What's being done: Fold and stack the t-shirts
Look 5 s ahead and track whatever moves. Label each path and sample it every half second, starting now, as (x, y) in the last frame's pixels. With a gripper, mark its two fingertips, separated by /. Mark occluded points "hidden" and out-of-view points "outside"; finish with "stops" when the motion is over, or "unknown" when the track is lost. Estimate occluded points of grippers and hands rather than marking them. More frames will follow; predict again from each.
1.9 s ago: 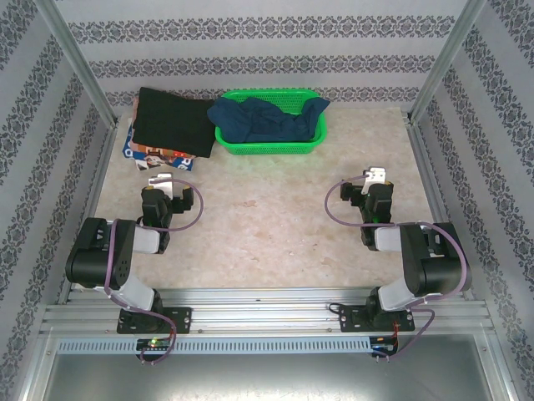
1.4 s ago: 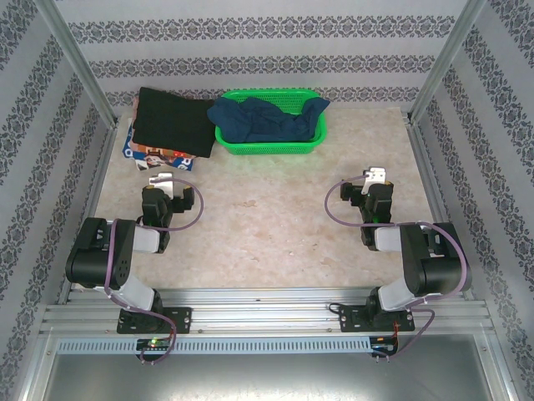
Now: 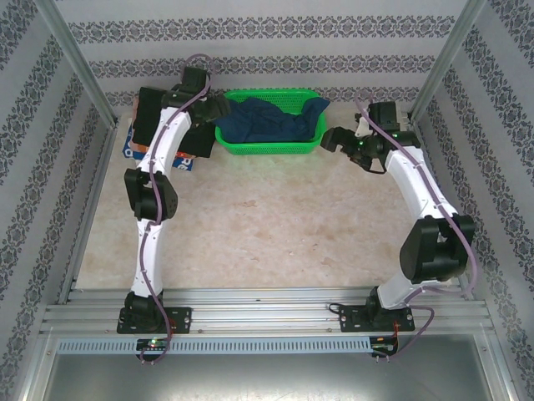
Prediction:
blue t-shirt: (264, 120) (264, 120) (265, 120) (267, 120) (255, 106) (208, 92) (182, 128) (195, 151) (215, 156) (236, 160) (263, 147)
green plastic basket: (270, 122) (270, 122) (270, 122) (270, 122) (270, 122) (269, 122) (264, 121) (283, 128) (340, 145) (402, 161) (408, 157)
robot's left gripper: (199, 119)/(222, 110) (203, 127)/(223, 117) (212, 119)/(224, 111) (221, 114)/(221, 114) (221, 59)/(222, 59) outside (149, 3)/(150, 3) (177, 63)/(178, 63) (187, 66)/(187, 66) (257, 78)/(257, 78) (280, 63)/(280, 63)
robot's right gripper: (324, 144)/(348, 156) (318, 150)/(341, 162) (317, 155)/(339, 168) (317, 153)/(338, 167) (317, 138)/(332, 154) (317, 125)/(326, 137) (316, 125)/(320, 131) (316, 136)/(318, 139) (382, 193)/(383, 197) (407, 207)/(407, 211) (396, 188)/(399, 208)

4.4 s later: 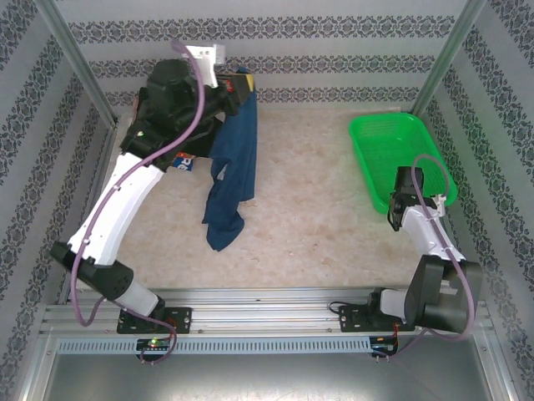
blue t-shirt: (232, 161) (260, 149) (277, 151) (254, 169) (221, 177) (223, 175) (220, 175) (236, 187) (251, 198) (248, 209) (249, 214)
green plastic basket: (401, 162) (407, 157) stops
robot's left gripper: (249, 78)/(249, 78) (278, 68)/(279, 68) (286, 42)/(287, 42) (194, 117)/(195, 116) (171, 130)/(171, 130) (167, 131)/(168, 131) (152, 114)/(152, 114) (167, 127)/(167, 127) (185, 152)/(186, 152) (171, 159)/(171, 159) (205, 176)/(208, 175)
robot's right gripper: (405, 207)/(405, 211) (400, 191)/(402, 208) (367, 165)/(383, 187) (315, 187)/(338, 197) (265, 218)/(287, 218) (271, 205)/(272, 205) (304, 165)/(304, 166) (322, 186)/(322, 186) (333, 195)/(333, 196) (337, 213)/(337, 213) (339, 196)/(341, 197)

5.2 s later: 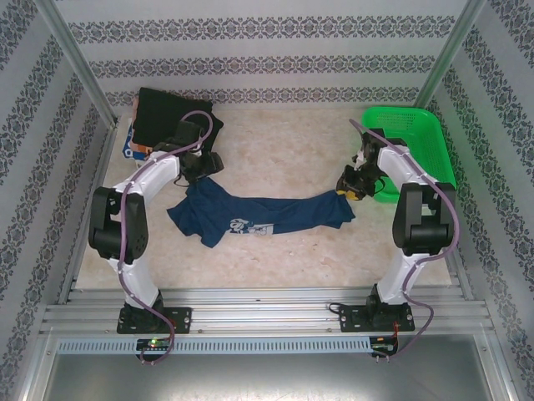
blue t-shirt: (250, 213) (250, 213) (250, 213) (250, 213) (251, 212) (252, 211) (252, 211) (253, 199) (253, 187) (255, 171) (264, 148)
robot's left gripper: (202, 174)/(218, 168) (164, 210)/(180, 191) (179, 230)/(186, 213) (179, 223)/(182, 213) (180, 209)/(181, 208) (177, 192)/(177, 192) (177, 194)/(177, 194) (177, 193)/(177, 193) (174, 185)/(174, 184) (145, 95)/(146, 95) (122, 43)/(122, 43)
robot's right gripper: (339, 193)/(347, 197) (321, 187)/(346, 195) (316, 202)/(340, 209) (316, 202)/(341, 208) (323, 208)/(346, 220) (343, 215)/(356, 230) (349, 210)/(355, 223) (350, 209)/(353, 217) (354, 205)/(354, 205) (383, 124)/(384, 124) (413, 85)/(413, 85)

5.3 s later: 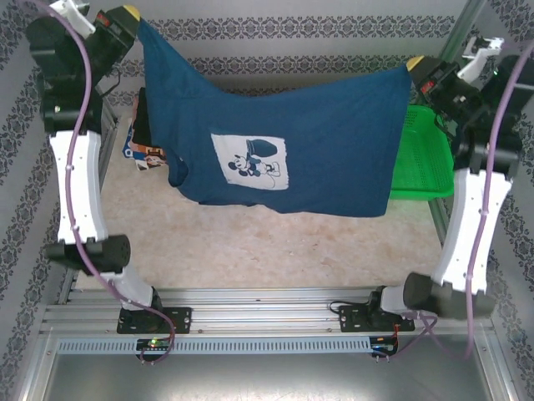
blue t-shirt: (272, 142) (285, 107) (280, 136) (276, 165) (271, 194) (268, 207) (274, 162) (335, 108) (384, 130) (321, 148) (276, 171)
robot's left gripper: (133, 11)/(133, 11) (156, 2)/(156, 2) outside (149, 112)/(149, 112) (163, 225)/(163, 224) (145, 244)/(145, 244) (123, 125)/(123, 125) outside (132, 47)/(132, 46) (116, 94)/(126, 81) (114, 103)/(128, 90)
robot's right gripper: (411, 64)/(411, 64) (409, 23)/(409, 24) (410, 12)/(410, 12) (381, 140)/(381, 140) (354, 227)/(354, 228) (365, 246)/(366, 246) (398, 127)/(398, 127) (444, 15)/(444, 15) (439, 35)/(439, 35) (310, 5)/(310, 5) (343, 113)/(343, 113)

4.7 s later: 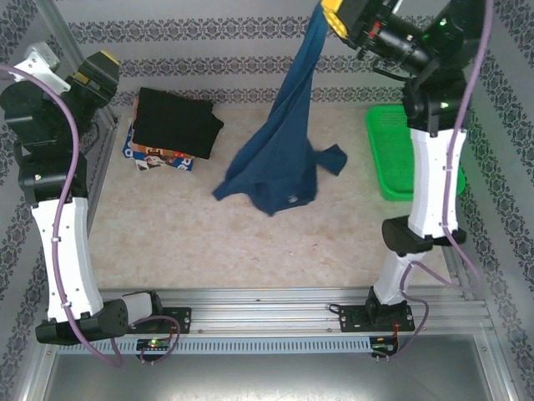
blue t-shirt: (279, 152) (274, 184) (270, 210) (271, 210) (271, 210) (271, 210) (272, 210) (273, 210) (280, 171) (288, 123) (285, 85)
robot's left gripper: (95, 69)/(109, 56) (151, 142)/(164, 131) (179, 215)/(188, 207) (186, 230)/(193, 224) (189, 214)/(197, 209) (191, 209)/(198, 204) (194, 213)/(199, 210) (199, 204)/(199, 204) (187, 163)/(187, 163) (169, 49)/(169, 49) outside
robot's right gripper: (325, 2)/(325, 3) (336, 173)/(336, 173) (348, 183)/(349, 184) (350, 183)/(350, 184) (353, 185)/(353, 185) (354, 184)/(354, 185) (354, 184)/(354, 185) (356, 181)/(357, 182) (371, 163)/(371, 163) (403, 58)/(403, 58) outside

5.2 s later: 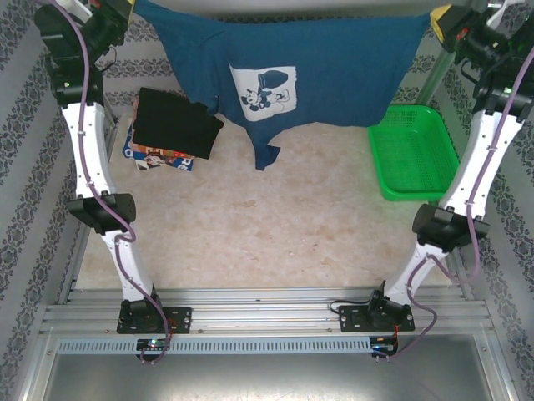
blue t-shirt: (281, 72) (270, 140) (267, 165) (283, 106) (288, 69) (275, 108) (266, 184) (261, 200) (260, 207) (265, 204) (267, 199)
robot's left gripper: outside (146, 74)/(146, 74) (150, 96)/(150, 96) outside outside (135, 88)/(135, 88) (165, 203)/(165, 203) (142, 236)/(142, 236) (141, 241)/(141, 241) (160, 196)/(160, 196) (169, 181)/(169, 181)
robot's right gripper: (435, 14)/(435, 14) (404, 107)/(404, 108) (391, 122)/(391, 123) (408, 20)/(408, 20) outside (402, 91)/(402, 91) (358, 214)/(358, 214) (363, 249)/(363, 250) (366, 258)/(366, 259) (361, 238)/(362, 239) (363, 226)/(363, 227)

